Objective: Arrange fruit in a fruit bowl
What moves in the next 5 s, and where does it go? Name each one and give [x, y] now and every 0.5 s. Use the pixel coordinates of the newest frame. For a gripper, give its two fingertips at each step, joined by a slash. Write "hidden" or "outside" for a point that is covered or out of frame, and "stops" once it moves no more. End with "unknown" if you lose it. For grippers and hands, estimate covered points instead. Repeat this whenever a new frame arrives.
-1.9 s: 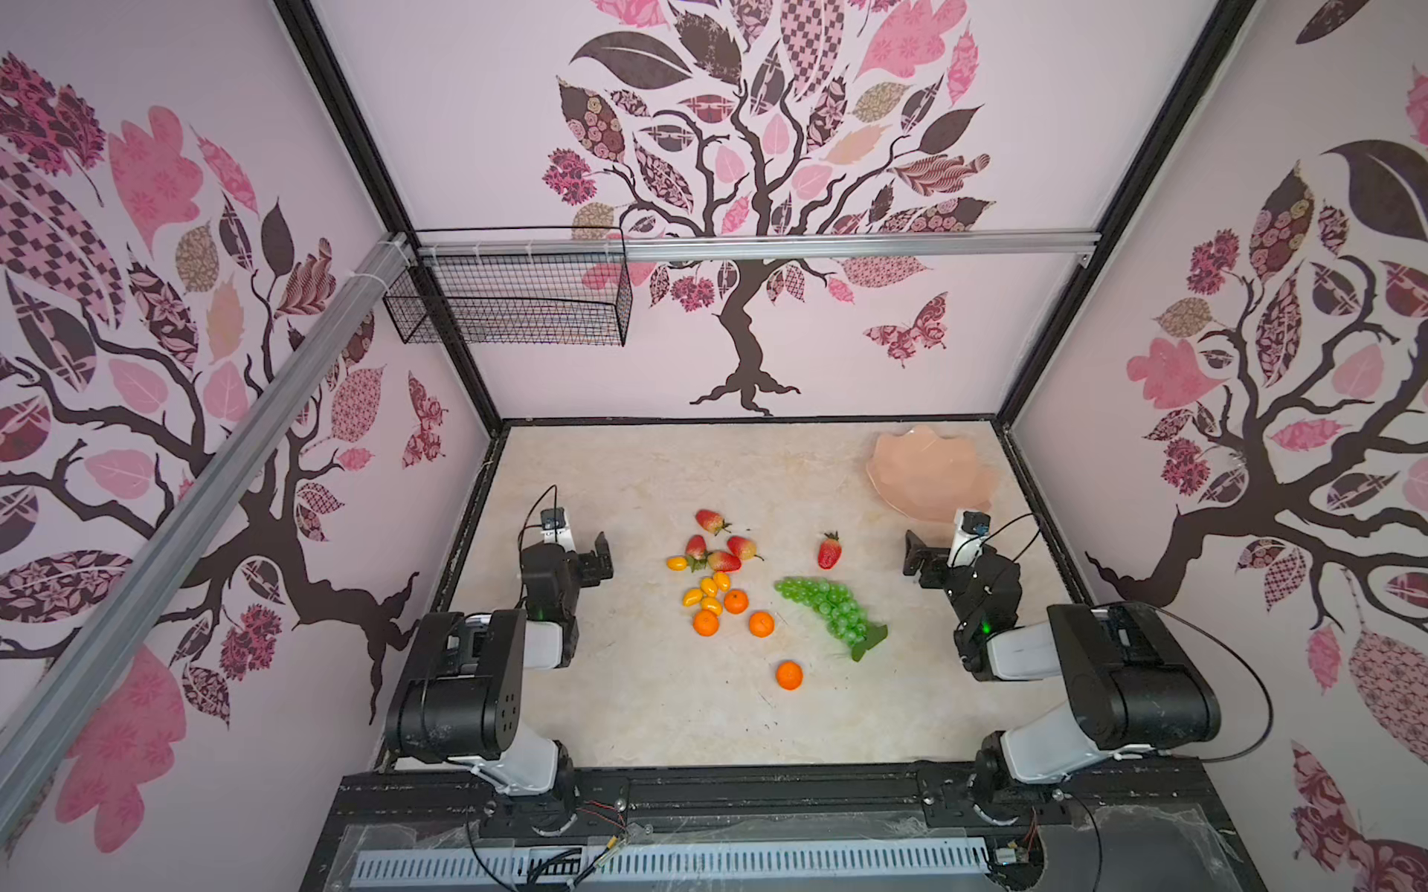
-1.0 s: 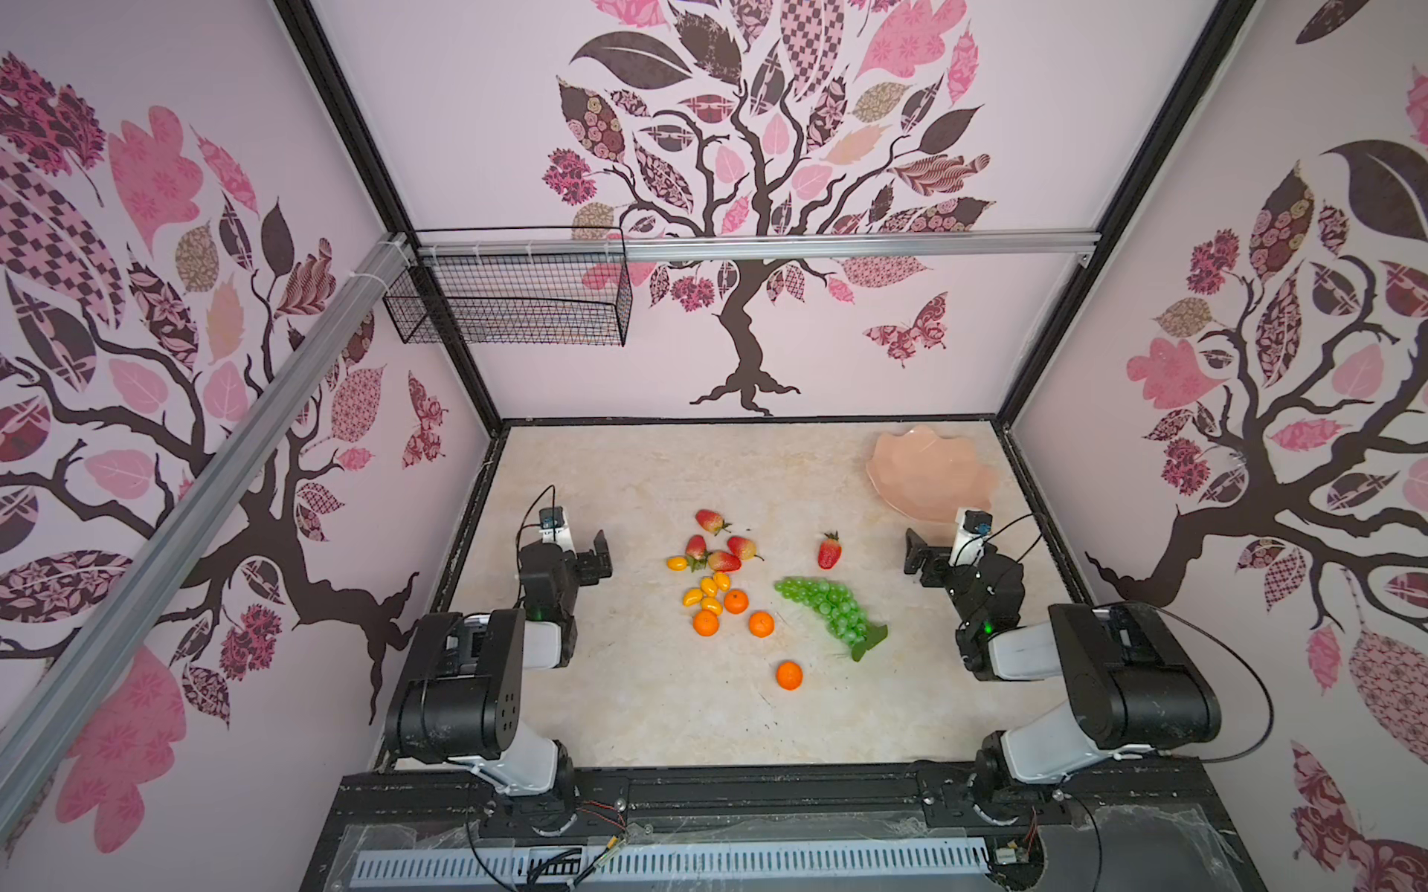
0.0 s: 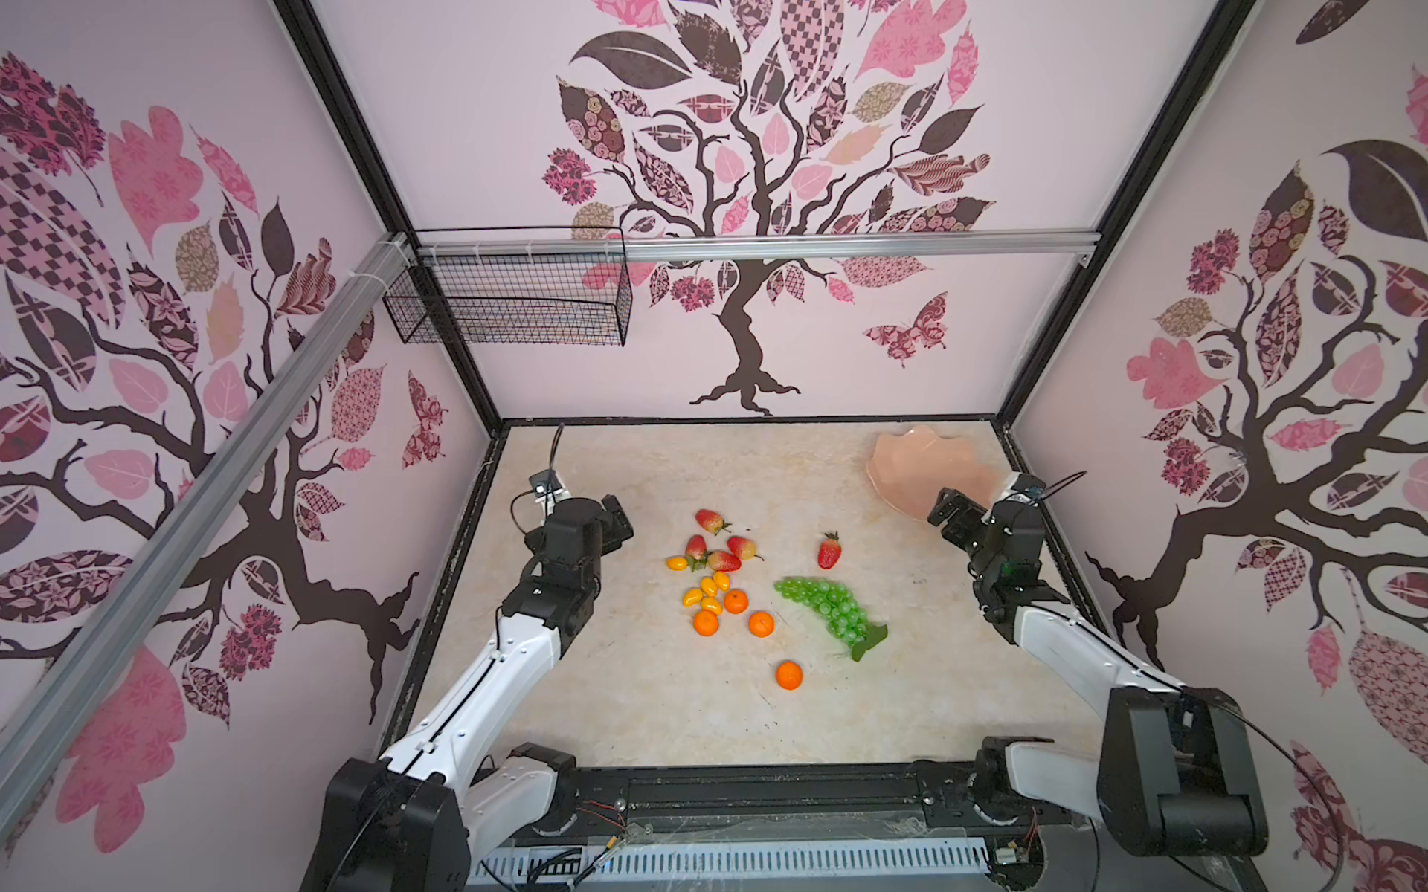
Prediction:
pink scalloped bowl: [930, 475] [930, 475] [930, 475] [930, 475] [930, 475] [930, 475] [930, 475] [930, 475] [916, 474] [880, 475] [833, 482]
robot's left gripper: [554, 523]/[609, 498] [571, 539]/[612, 504] [639, 524]/[680, 502] [661, 519]/[699, 497] [672, 521]/[706, 497] [675, 519]/[707, 494] [672, 518]/[704, 492] [670, 517]/[702, 491] [656, 515]/[688, 488] [630, 534]/[664, 505] [612, 556]/[649, 525]
robot's right gripper: [944, 491]/[987, 519] [917, 472]/[956, 499] [869, 468]/[915, 480] [859, 470]/[896, 471] [858, 471]/[884, 467] [864, 476]/[882, 472] [868, 472]/[878, 469] [873, 472]/[878, 470] [873, 474]/[875, 473] [822, 485]/[824, 484] [780, 503]/[782, 502]

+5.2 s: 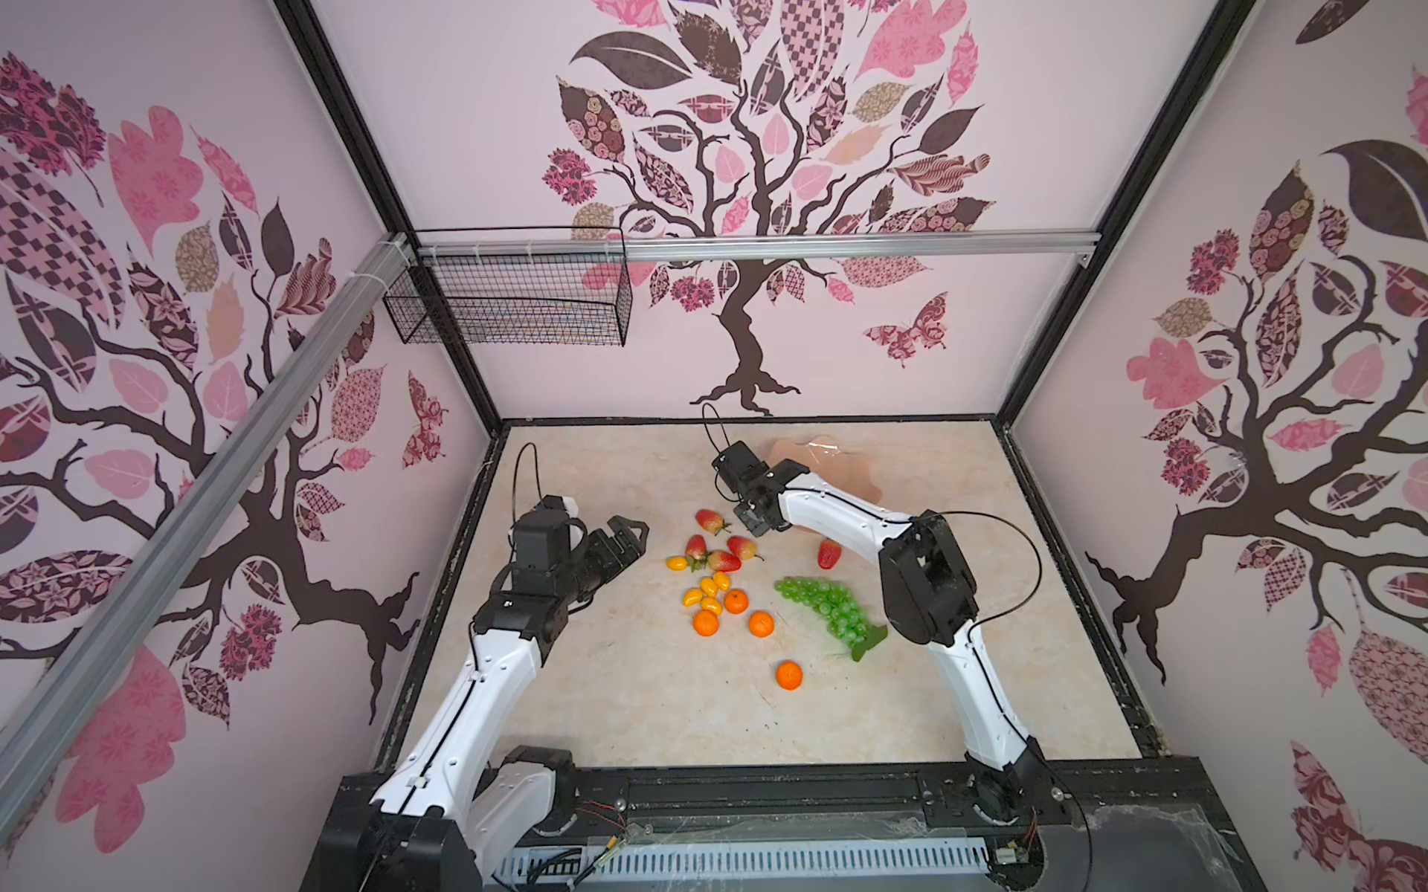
robot's left gripper: [609, 559]/[646, 528] [608, 567]/[647, 537] [612, 574]/[657, 549] [653, 572]/[704, 563] [725, 593]/[775, 607] [744, 600]/[793, 617] [740, 602]/[787, 610] stops
robot's right gripper: [768, 508]/[769, 507] [750, 524]/[761, 514] [742, 525]/[782, 497] [800, 524]/[855, 517] [856, 588]/[902, 597] [864, 649]/[899, 661] [849, 648]/[883, 665] [840, 644]/[872, 662] [841, 649]/[871, 665] [850, 650]/[870, 660] [852, 648]/[865, 655]

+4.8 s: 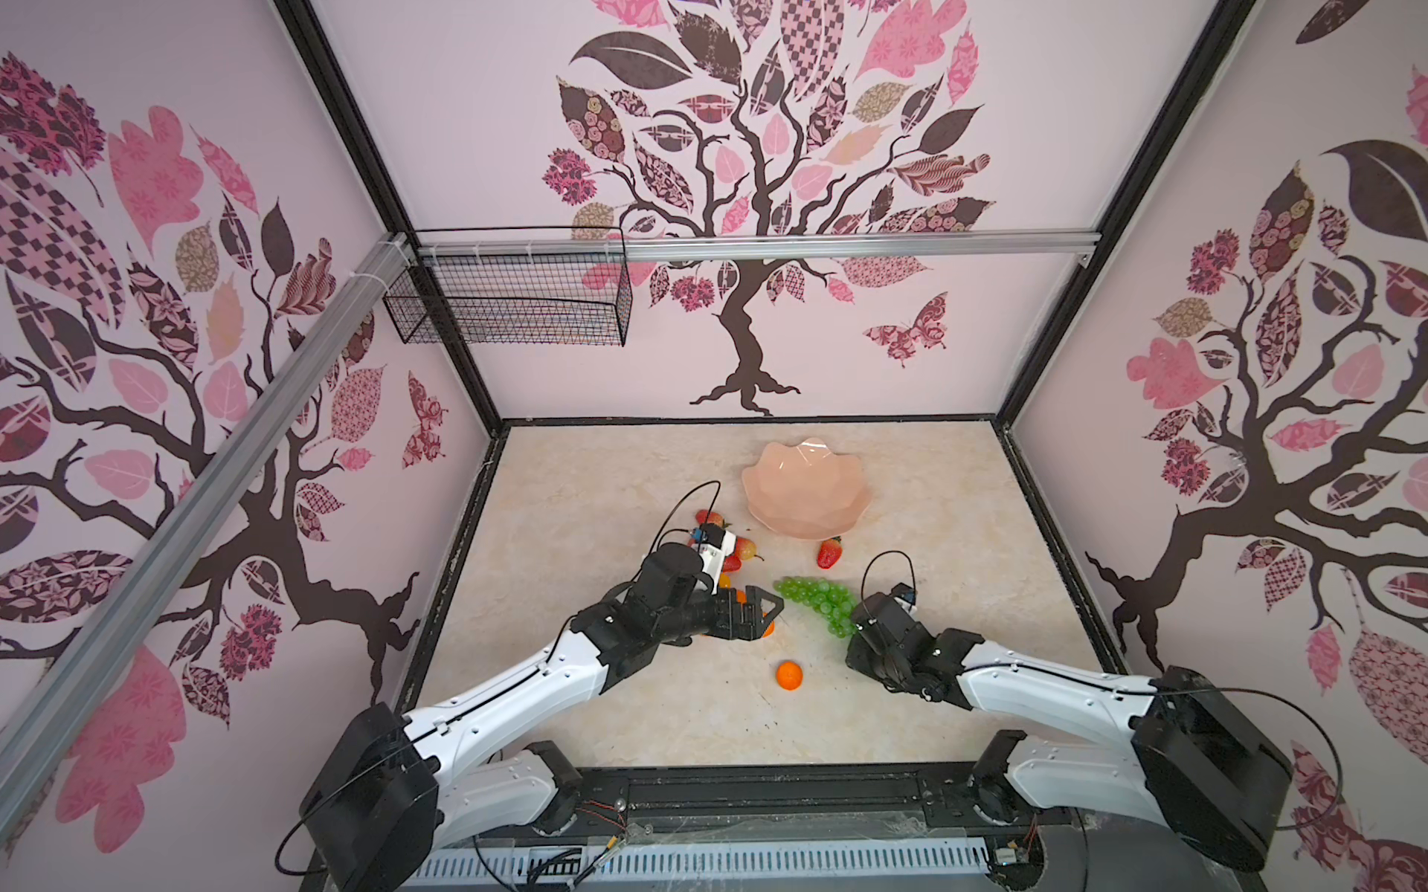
green grape bunch: [835, 611] [835, 611] [835, 611] [842, 606] [859, 599] [870, 561] [849, 505] [825, 471] [812, 467] [802, 471] [815, 476]
robot's left gripper: [737, 599]/[782, 605] [737, 600]/[783, 606] [738, 603]/[784, 609] [746, 589]/[792, 597] [750, 561]/[797, 572] [737, 538]/[788, 546] [719, 501]/[770, 501] [700, 482]/[750, 475] [703, 488]/[753, 478] [712, 495]/[759, 487] [722, 508]/[771, 501]
robot's right gripper: [850, 649]/[866, 657] [855, 648]/[863, 652] [862, 650]/[863, 650] [882, 626]/[882, 626] [887, 586]/[888, 586] [883, 537]/[884, 537] [865, 472]/[866, 472] [845, 429]/[846, 429] [828, 433]/[829, 433] [809, 447]/[810, 447] [837, 443]/[838, 443]

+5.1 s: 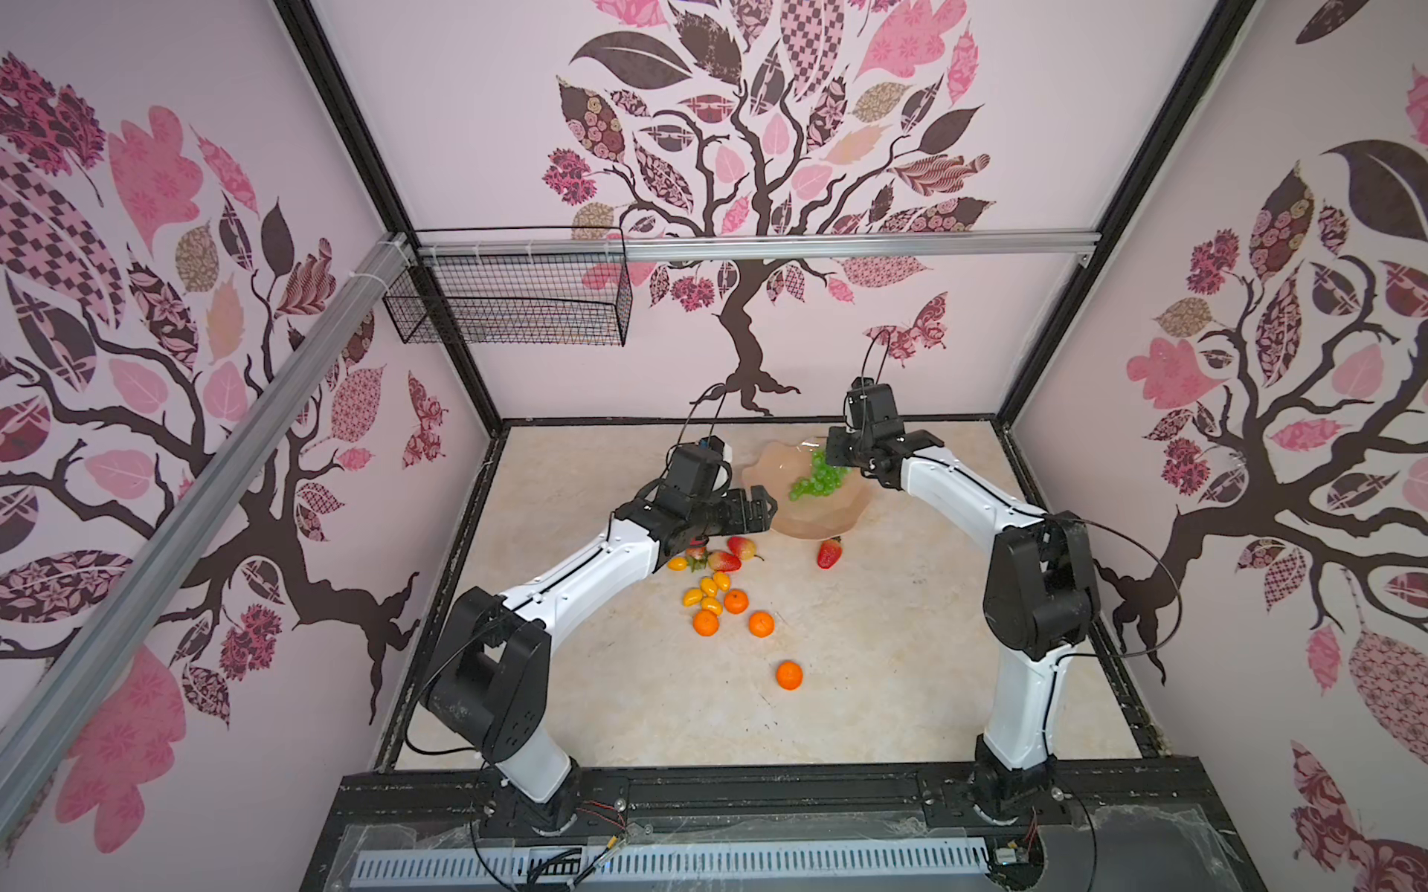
robot's left gripper: [726, 511]/[774, 505] [743, 520]/[791, 516] [743, 521]/[791, 517] [744, 523]/[792, 519] [741, 514]/[790, 511] [721, 525]/[772, 523] [694, 559]/[746, 553] [667, 586]/[717, 572] [653, 603]/[694, 580] [651, 600]/[685, 573] [649, 600]/[683, 573]
robot's right gripper: [840, 443]/[841, 443] [844, 448]/[845, 448] [847, 455]/[848, 455] [842, 456]/[856, 457] [840, 444]/[866, 447] [853, 469]/[879, 474] [833, 527]/[858, 531] [791, 570]/[814, 566] [743, 599]/[763, 585] [730, 607]/[751, 591] [725, 606]/[746, 590]

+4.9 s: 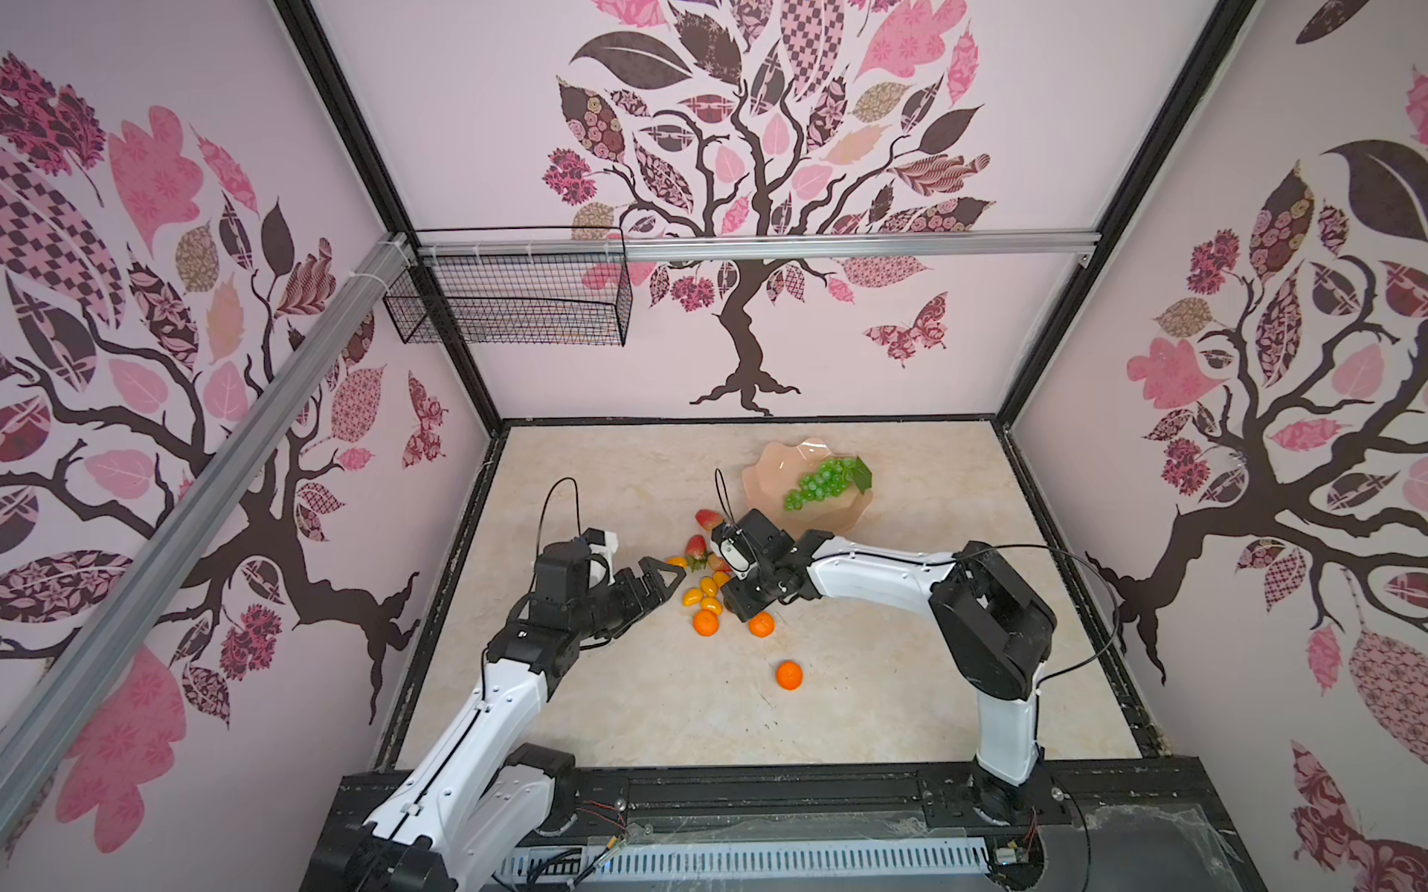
robot's left gripper: [650, 600]/[684, 574] [648, 600]/[682, 573] [647, 600]/[681, 573] [643, 593]/[681, 569] [681, 562]/[723, 545] [705, 547]/[748, 532] [704, 544]/[748, 530] [705, 550]/[749, 535] [706, 553]/[750, 538] [686, 554]/[732, 543] [673, 593]/[720, 581]
robot's right gripper: [726, 607]/[747, 591] [724, 608]/[745, 593] [727, 608]/[745, 596] [732, 588]/[751, 576] [778, 532]/[797, 525] [794, 500]/[814, 497] [793, 509]/[812, 505] [795, 516]/[817, 513] [794, 516]/[820, 512] [798, 508]/[828, 505] [774, 583]/[802, 574]

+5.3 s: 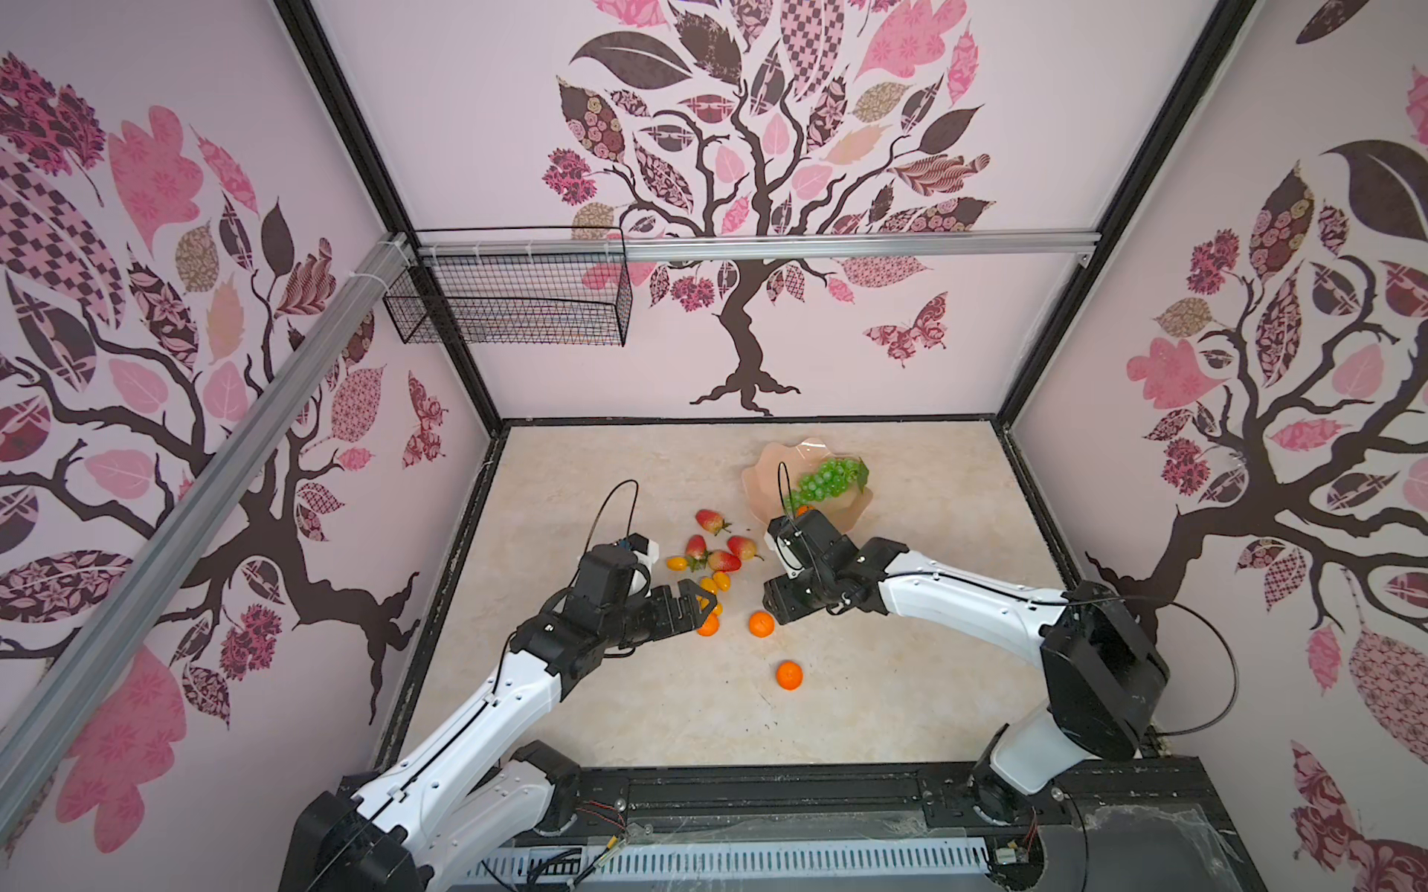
robot's left gripper: [671, 616]/[716, 602] [670, 625]/[713, 608] [669, 626]/[711, 608] [670, 624]/[712, 607] [672, 620]/[715, 604] [691, 571]/[734, 558] [706, 540]/[749, 526] [727, 524]/[767, 510] [746, 511]/[782, 492] stops
robot's right gripper: [764, 606]/[792, 594] [750, 638]/[779, 623] [749, 631]/[775, 618] [750, 629]/[771, 618] [753, 624]/[773, 614] [791, 566]/[812, 561] [811, 521]/[833, 518] [819, 504]/[841, 502] stops

